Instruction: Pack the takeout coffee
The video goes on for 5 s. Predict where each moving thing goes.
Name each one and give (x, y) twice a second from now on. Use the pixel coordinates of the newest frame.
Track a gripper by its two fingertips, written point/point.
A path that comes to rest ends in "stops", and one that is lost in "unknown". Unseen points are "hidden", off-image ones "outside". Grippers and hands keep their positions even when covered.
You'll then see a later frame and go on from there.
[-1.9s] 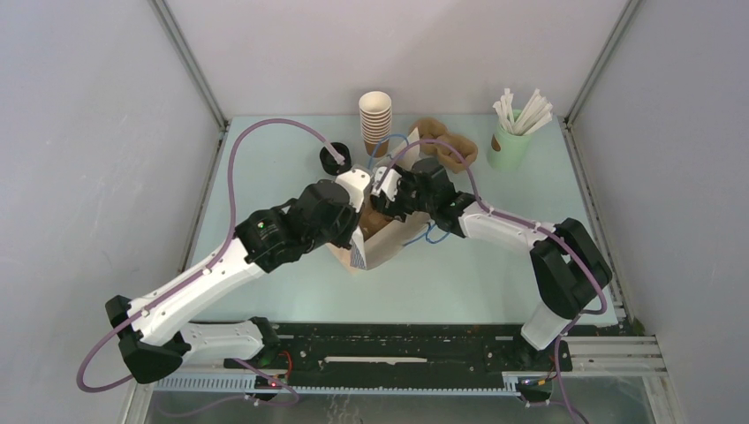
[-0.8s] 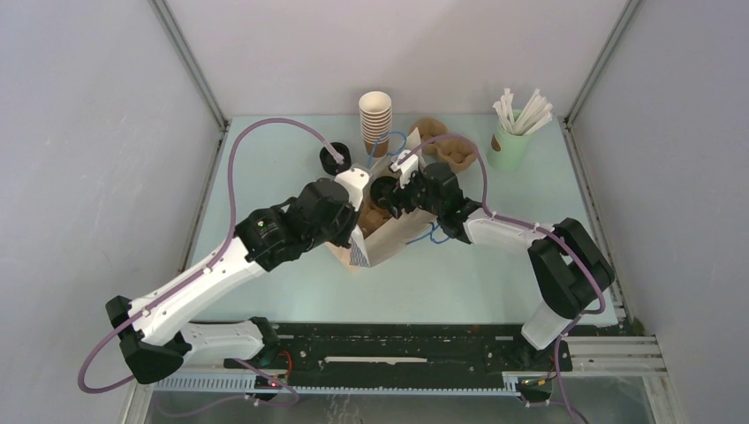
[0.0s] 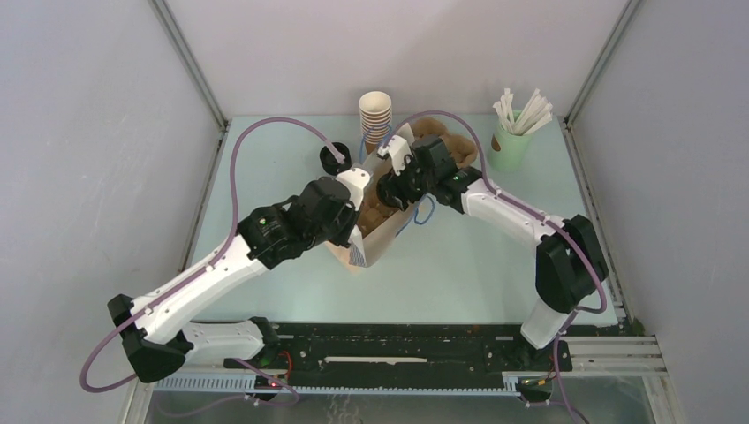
brown coffee cup with black lid: (390, 192) (381, 204) (376, 211) (377, 217) (376, 219) (376, 219) (375, 222) (373, 227) (373, 225) (376, 220) (382, 206)
robot's left gripper: (353, 224)/(353, 224) (352, 225)/(352, 225) (352, 225)/(352, 225) (348, 226)/(348, 226) (345, 231)/(345, 231) (344, 232)/(344, 232) (345, 230)/(345, 230) (343, 234)/(343, 234) (339, 235)/(339, 235) (340, 229)/(340, 229) (339, 214)/(339, 214)
robot's right gripper: (389, 199)/(404, 180) (392, 209)/(400, 197) (378, 219)/(390, 194) (367, 228)/(366, 198) (370, 227)/(366, 197) (368, 222)/(366, 201) (371, 229)/(367, 196) (372, 232)/(366, 201) (369, 225)/(364, 201) (375, 227)/(371, 202) (367, 221)/(369, 192)

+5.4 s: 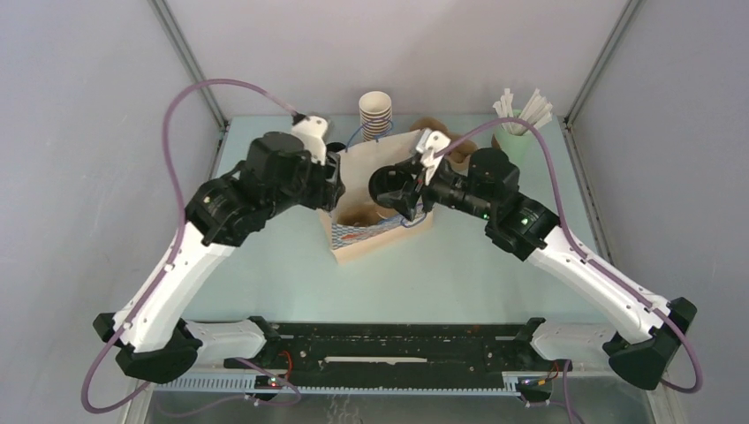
brown coffee cup with black lid: (387, 190) (394, 127) (389, 120) (385, 120) (387, 133) (389, 145) (389, 148) stops
robot's left gripper: (323, 181)/(343, 187) (327, 154)/(355, 163) (366, 138)/(376, 140) (370, 135)/(372, 137) (372, 153)/(372, 155) (373, 164)/(374, 165) stops
robot's right gripper: (381, 193)/(396, 166) (407, 106)/(421, 102) (407, 90)/(410, 95) (405, 92)/(406, 99) (429, 121)/(426, 128) (423, 135)/(421, 135) (416, 135)/(417, 139) (419, 136)/(421, 141) (419, 137)/(422, 143) (410, 136)/(411, 142) (415, 139)/(413, 145)

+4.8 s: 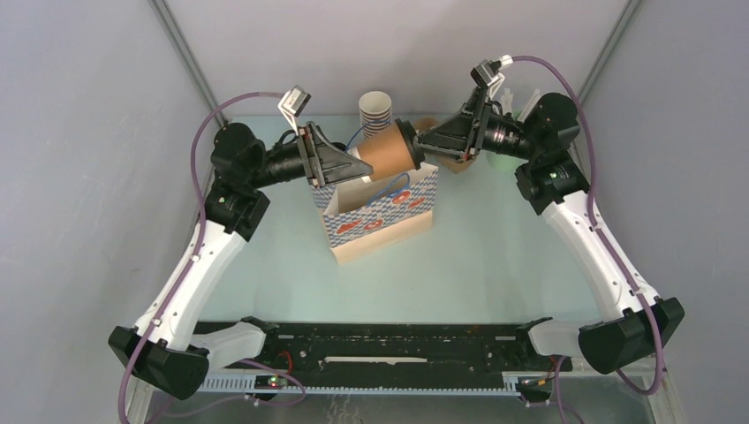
checkered paper bag with blue handles: (377, 196) (377, 196) (377, 196) (377, 196) (377, 196) (378, 199) (379, 204) (380, 210) (381, 216) (382, 226) (382, 238)
brown coffee cup with black lid: (390, 151) (389, 153) (387, 159) (390, 156) (435, 142) (429, 152) (408, 171) (386, 190) (380, 199) (383, 217) (391, 243)
robot's left gripper: (372, 168)/(373, 168) (371, 170)/(372, 171) (370, 176)/(373, 177) (353, 171)/(365, 169) (303, 179)/(328, 167) (321, 189)/(335, 187) (336, 190)/(336, 190) (340, 217)/(340, 217) (343, 228)/(343, 228) (342, 235)/(342, 235) (337, 229)/(337, 229)
robot's right gripper: (414, 138)/(413, 144) (414, 141)/(412, 146) (409, 147)/(411, 151) (417, 142)/(420, 148) (464, 134)/(479, 135) (470, 148)/(489, 144) (458, 168)/(477, 151) (399, 203)/(408, 172) (388, 213)/(391, 181) (387, 208)/(390, 179) (396, 255)/(399, 227)

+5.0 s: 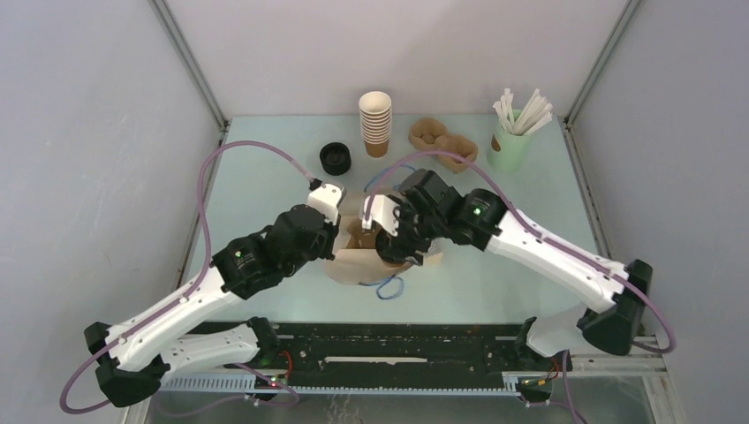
checkered paper bag with blue handles: (382, 238) (386, 234) (386, 221) (389, 234) (391, 235) (391, 235) (392, 234) (386, 238) (378, 242) (383, 232) (386, 227)
brown coffee cup with black lid: (391, 244) (381, 239) (373, 230) (372, 251) (369, 253) (369, 252) (369, 251) (371, 246) (374, 237) (376, 230) (372, 228)
robot's left gripper: (337, 229)/(337, 229) (337, 226)/(337, 226) (331, 214)/(331, 214) (332, 215)/(332, 215) (311, 212)/(328, 215) (311, 216)/(344, 217) (327, 209)/(352, 210) (336, 200)/(336, 200) (341, 199)/(341, 199) stops
robot's right gripper: (396, 256)/(399, 227) (371, 234)/(380, 207) (372, 238)/(379, 213) (373, 263)/(378, 236) (367, 261)/(374, 234) (365, 259)/(373, 232) (366, 258)/(374, 231) (366, 255)/(375, 228) (375, 239)/(386, 213) (377, 232)/(388, 207) (372, 227)/(385, 202)

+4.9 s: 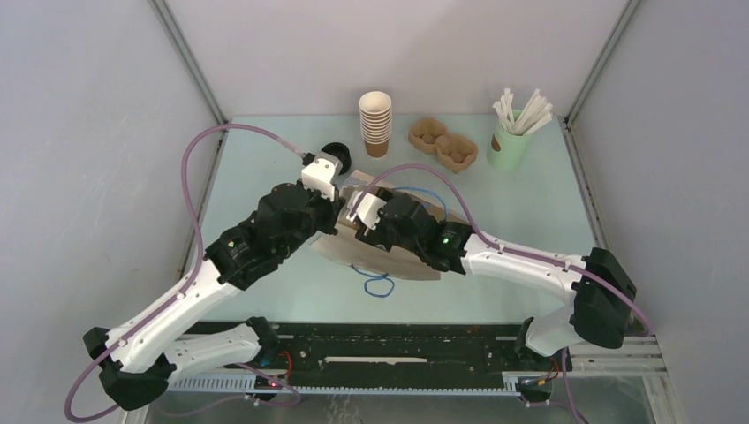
checkered paper bag with blue handles: (384, 230) (391, 221) (391, 221) (390, 221) (384, 217) (378, 202) (374, 199) stops
brown coffee cup with black lid: (372, 228) (371, 225) (372, 226) (370, 227) (365, 229) (361, 224) (357, 215) (352, 211) (348, 208) stops
robot's left gripper: (344, 199)/(344, 199) (348, 199)/(348, 199) (347, 201)/(347, 201) (346, 208)/(346, 208) (338, 216)/(338, 216) (310, 191)/(330, 196) (257, 186)/(286, 188) (230, 204)/(260, 203) (235, 213)/(264, 213) stops
robot's right gripper: (373, 229)/(385, 204) (371, 222)/(383, 198) (372, 225)/(383, 201) (371, 228)/(380, 203) (368, 235)/(374, 210) (362, 233)/(367, 208) (357, 230)/(362, 206) (350, 229)/(355, 206) (341, 229)/(347, 208) (345, 230)/(352, 209) (352, 234)/(360, 214)

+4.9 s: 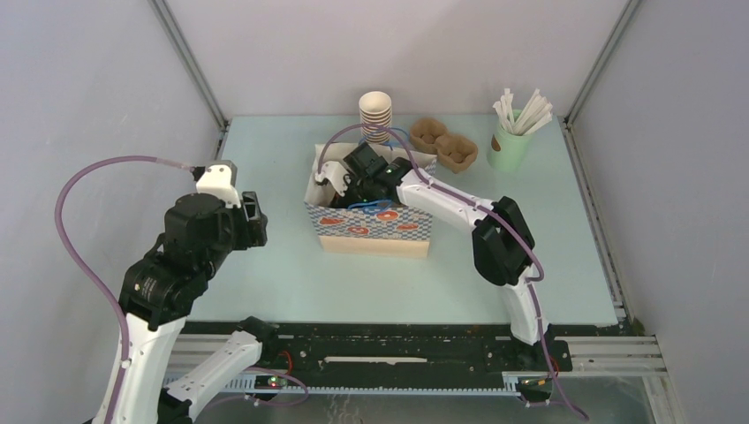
robot's left gripper: (239, 217)/(266, 216) (241, 217)/(267, 217) (241, 206)/(268, 205) (242, 200)/(268, 198) (248, 198)/(274, 196) (254, 196)/(280, 195) (254, 200)/(281, 198) (250, 203)/(277, 201) (247, 199)/(274, 197) (249, 196)/(276, 194) (260, 189)/(286, 188)
robot's right gripper: (352, 234)/(360, 214) (351, 234)/(360, 214) (351, 227)/(363, 208) (349, 223)/(368, 202) (357, 196)/(380, 171) (445, 121)/(485, 110) (491, 131)/(514, 130) (508, 129)/(519, 126) (510, 120)/(510, 120) (524, 96)/(524, 96) (511, 97)/(521, 92)

